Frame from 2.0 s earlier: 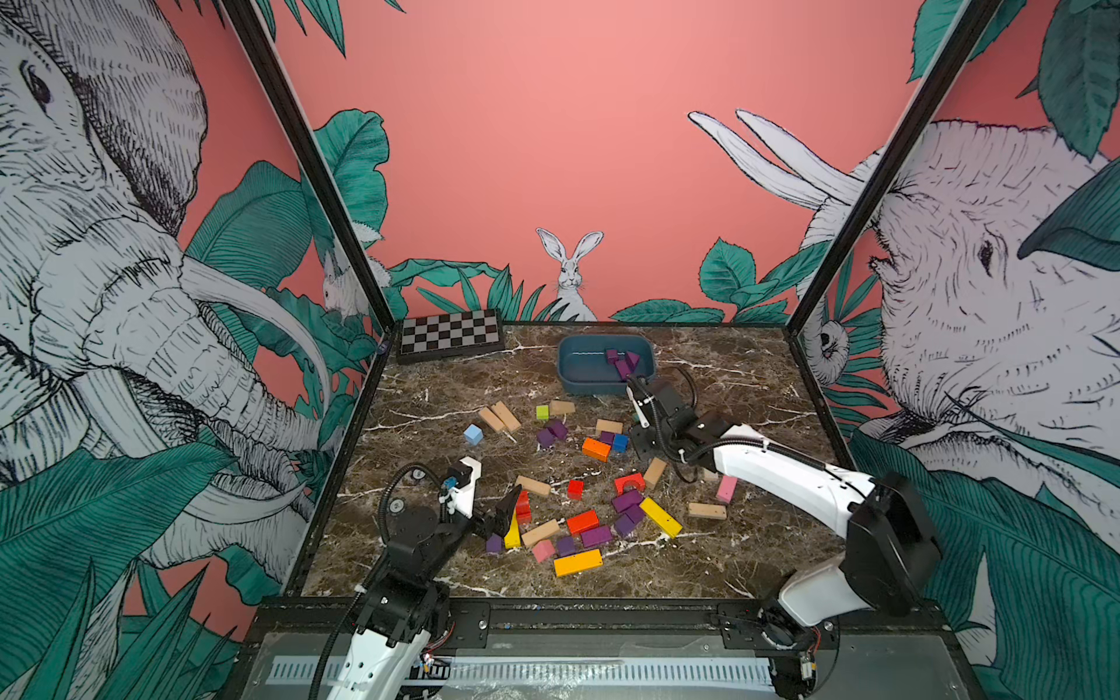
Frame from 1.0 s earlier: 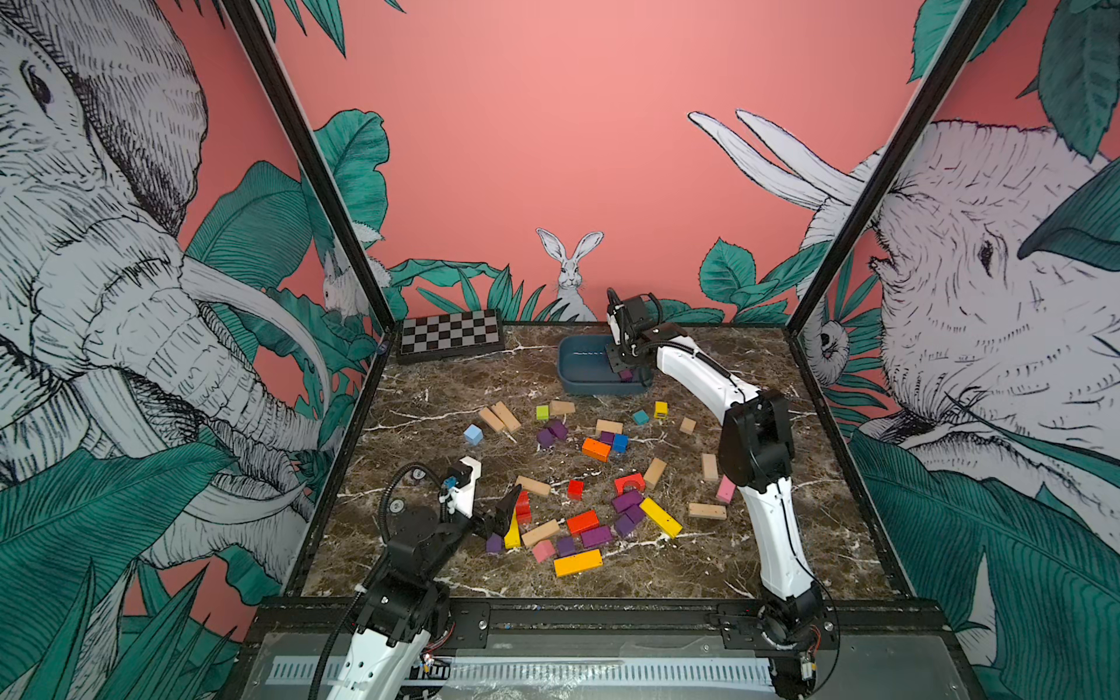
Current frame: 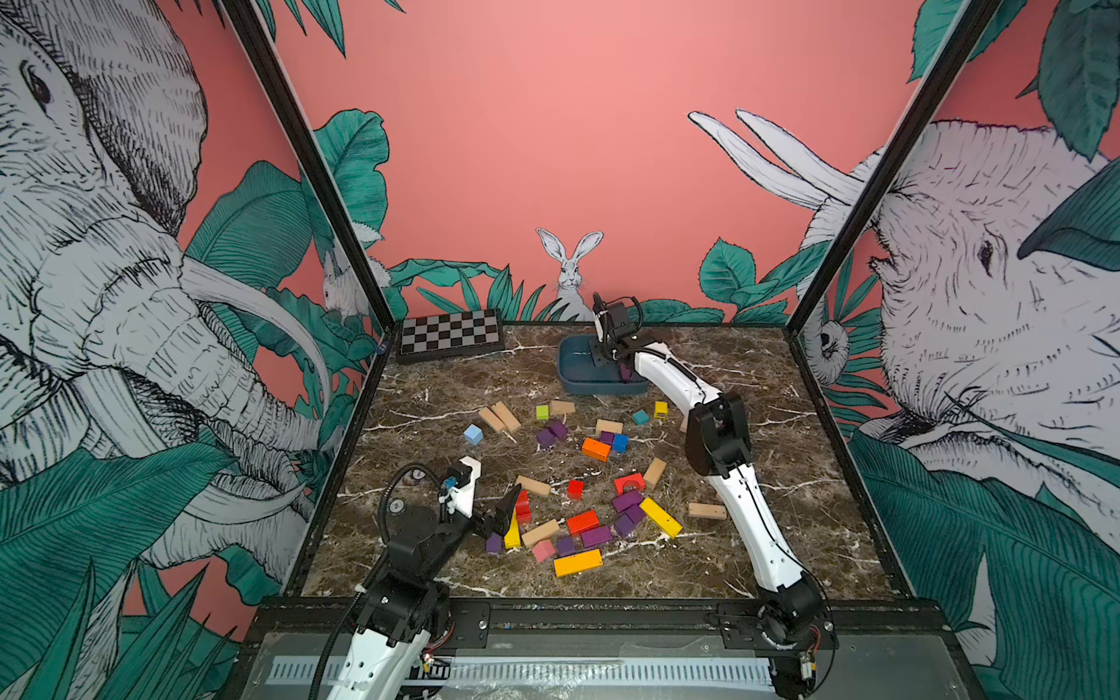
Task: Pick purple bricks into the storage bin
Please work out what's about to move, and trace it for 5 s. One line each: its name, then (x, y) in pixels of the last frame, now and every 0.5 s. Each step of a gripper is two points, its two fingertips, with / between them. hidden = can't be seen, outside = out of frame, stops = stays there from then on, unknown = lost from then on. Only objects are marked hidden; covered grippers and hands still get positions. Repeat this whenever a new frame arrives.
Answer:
right gripper: (599, 360)/(611, 357) (597, 362)/(614, 357) (597, 362)/(614, 357) (603, 364)/(621, 359) (618, 464)/(635, 453) (632, 520)/(644, 502) (618, 511)/(632, 495) (618, 509)/(629, 494) (619, 507)/(628, 493) (618, 504)/(627, 491) (615, 487)/(624, 475)

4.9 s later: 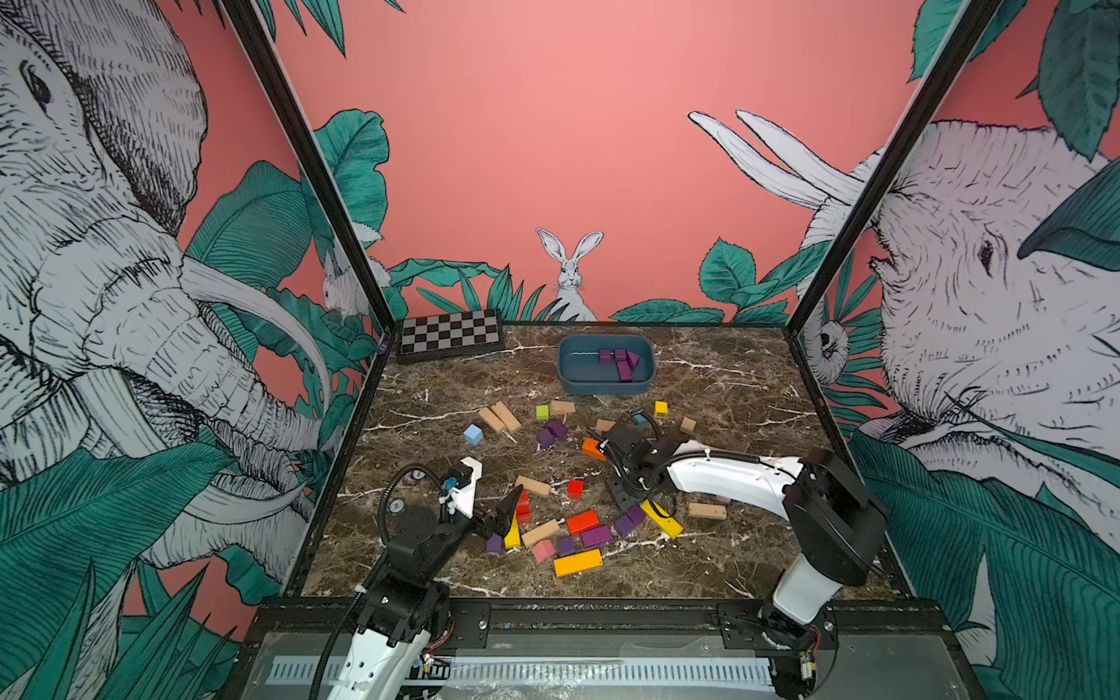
right gripper: (618, 502)/(627, 490) (605, 425)/(614, 415) (588, 371)/(597, 364) (583, 364)/(591, 357) (583, 367)/(591, 359) (581, 369)/(593, 357) (580, 368)/(593, 357) (590, 412)/(604, 400) (616, 492)/(629, 477) (637, 524)/(648, 506) (627, 528)/(638, 508)

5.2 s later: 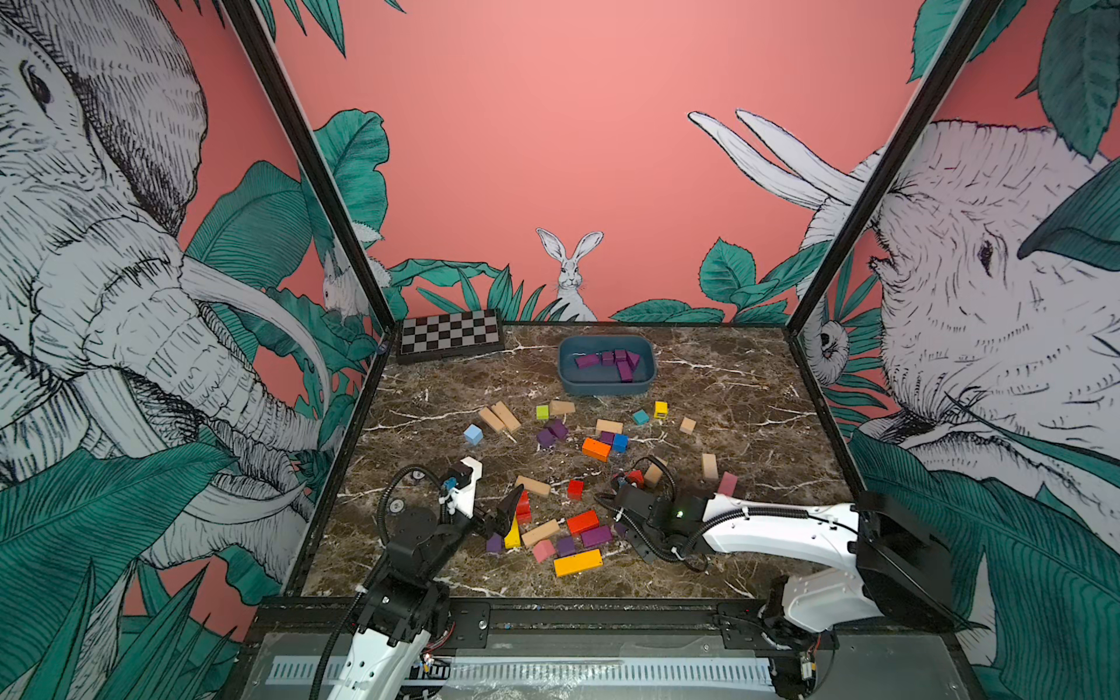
right gripper: (623, 530)/(633, 509) (618, 525)/(630, 508) (613, 518)/(623, 506) (613, 518)/(623, 506) (614, 483)/(625, 472) (617, 420)/(628, 412) (616, 378)/(627, 371) (610, 374)/(620, 367) (604, 369)/(614, 362) (610, 384)/(626, 377) (622, 416)/(637, 408)

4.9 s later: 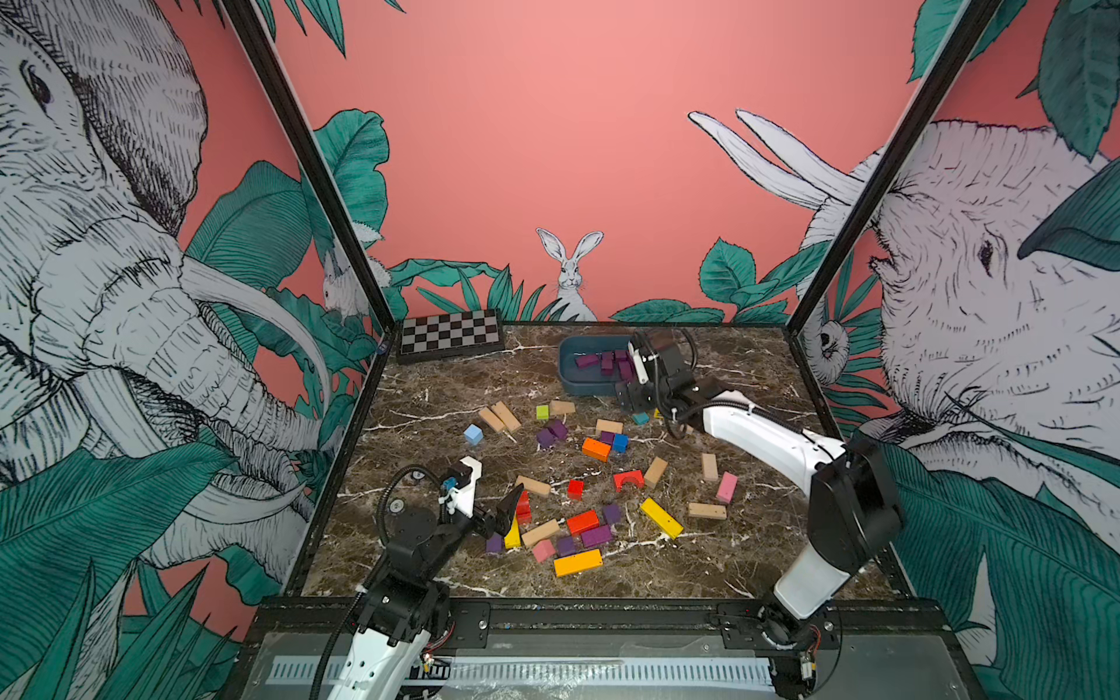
right gripper: (621, 404)/(637, 397) (624, 491)/(638, 479) (615, 517)/(629, 503) (606, 519)/(621, 505) (605, 519)/(619, 506) (607, 518)/(618, 507) (618, 462)/(629, 453) (616, 405)/(627, 399) (588, 369)/(598, 364) stops

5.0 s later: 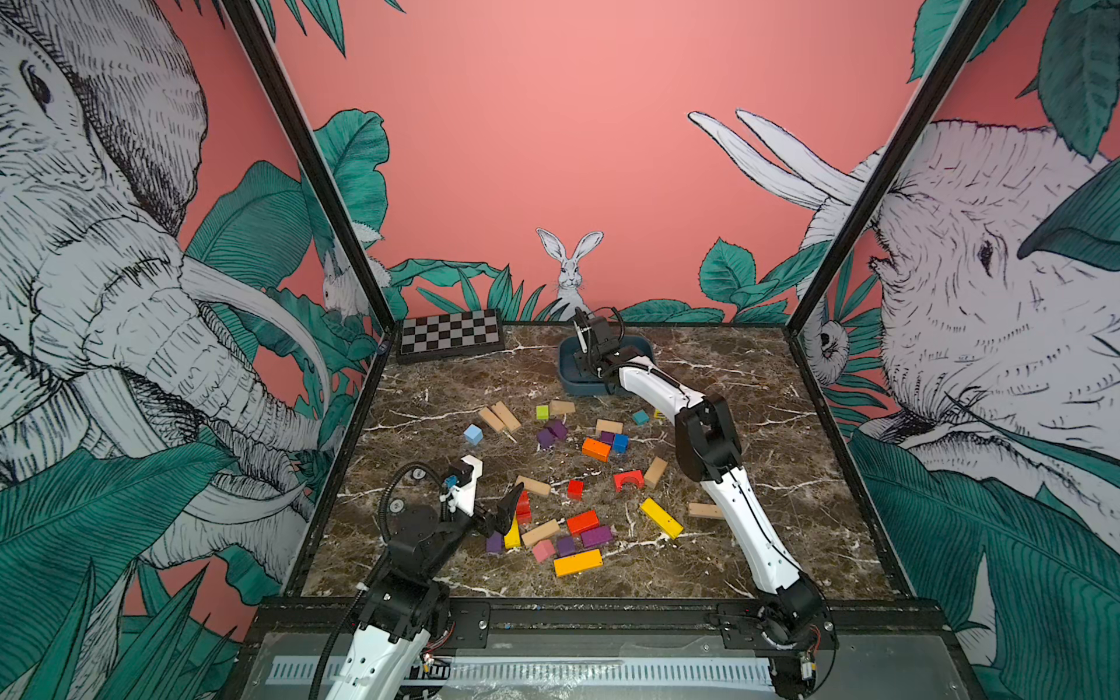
left gripper: (495, 490)/(521, 483) (495, 490)/(521, 483) (495, 490)/(521, 483) (495, 486)/(520, 483) (479, 481)/(507, 479) (461, 485)/(492, 483) (455, 495)/(480, 492) (459, 483)/(474, 480) (459, 453)/(474, 451) (506, 380)/(519, 380) (545, 344)/(557, 345)
right gripper: (588, 371)/(600, 366) (586, 371)/(604, 364) (590, 359)/(605, 353) (637, 473)/(656, 464) (665, 504)/(686, 498) (682, 524)/(703, 518) stops

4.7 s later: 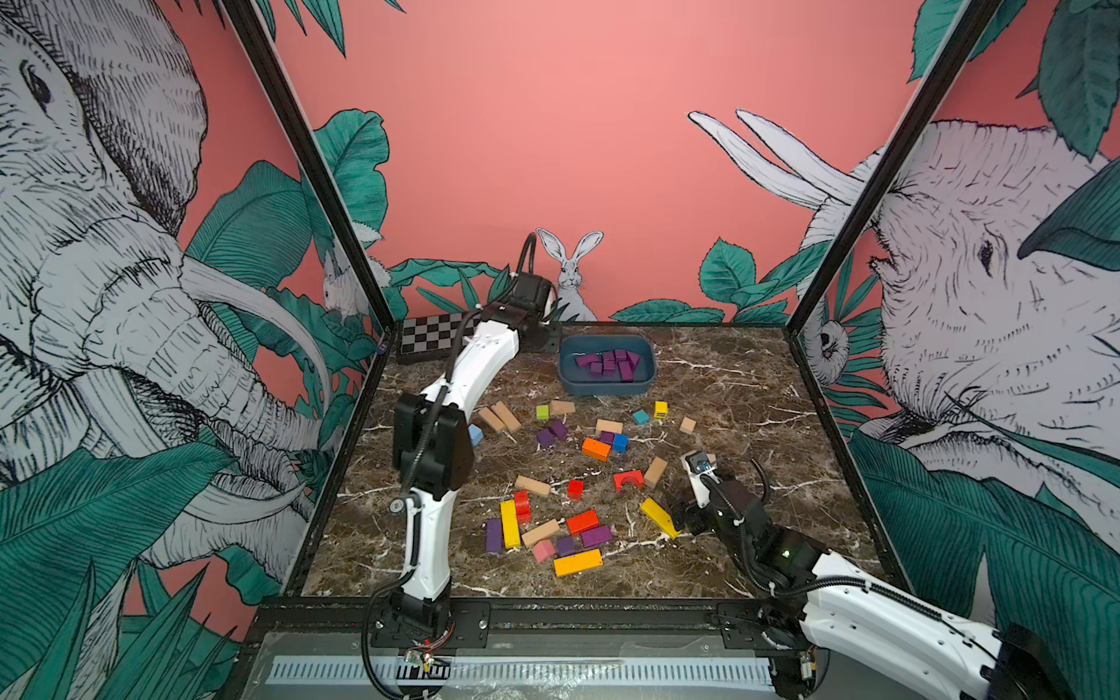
left gripper: (537, 339)/(549, 341) (550, 347)/(562, 348) (562, 354)/(574, 354) (566, 360)/(583, 360) (559, 366)/(581, 367) (545, 381)/(567, 386) (532, 424)/(552, 434) (531, 439)/(550, 448) (536, 436)/(551, 443) (556, 417)/(569, 423) (588, 386)/(600, 391)

